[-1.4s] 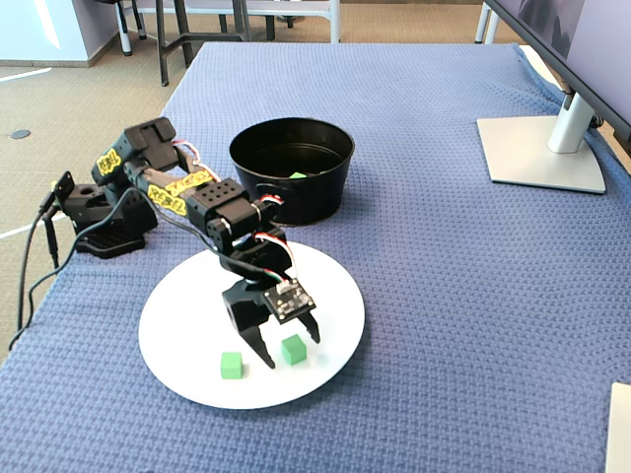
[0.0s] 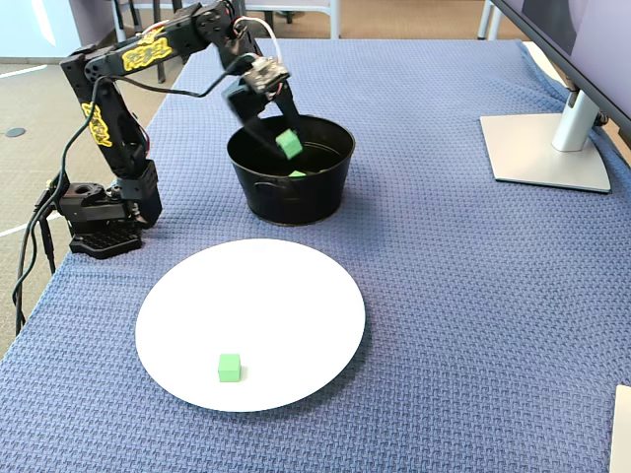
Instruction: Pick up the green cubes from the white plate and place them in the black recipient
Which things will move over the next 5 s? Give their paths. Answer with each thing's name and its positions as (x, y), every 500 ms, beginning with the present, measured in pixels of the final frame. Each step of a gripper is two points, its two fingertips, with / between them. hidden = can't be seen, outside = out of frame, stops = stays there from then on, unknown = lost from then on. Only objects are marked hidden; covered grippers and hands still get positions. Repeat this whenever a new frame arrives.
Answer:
green cube: (230, 367) (230, 367) (230, 367) (230, 367) (230, 367) (230, 367) (229, 367) (240, 310) (278, 181) (293, 130) hidden
gripper: (289, 157)/(292, 155) (292, 156)/(312, 141) (266, 197)/(294, 182) (207, 341)/(237, 328) (210, 360)/(245, 352) (213, 372)/(244, 373) (222, 373)/(250, 374) (221, 357)/(225, 357) (277, 182)/(280, 181) (293, 128)/(296, 127) (294, 132)/(322, 117)

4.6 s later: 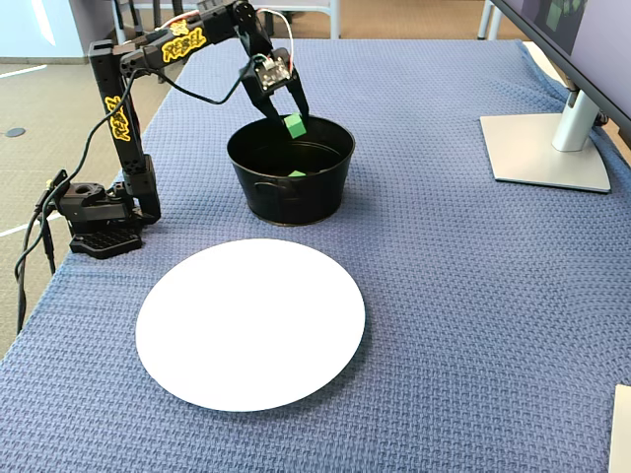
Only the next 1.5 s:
gripper: (294, 131)/(297, 130) (289, 124)/(302, 116) (224, 175)/(224, 175) (204, 203)/(204, 203)

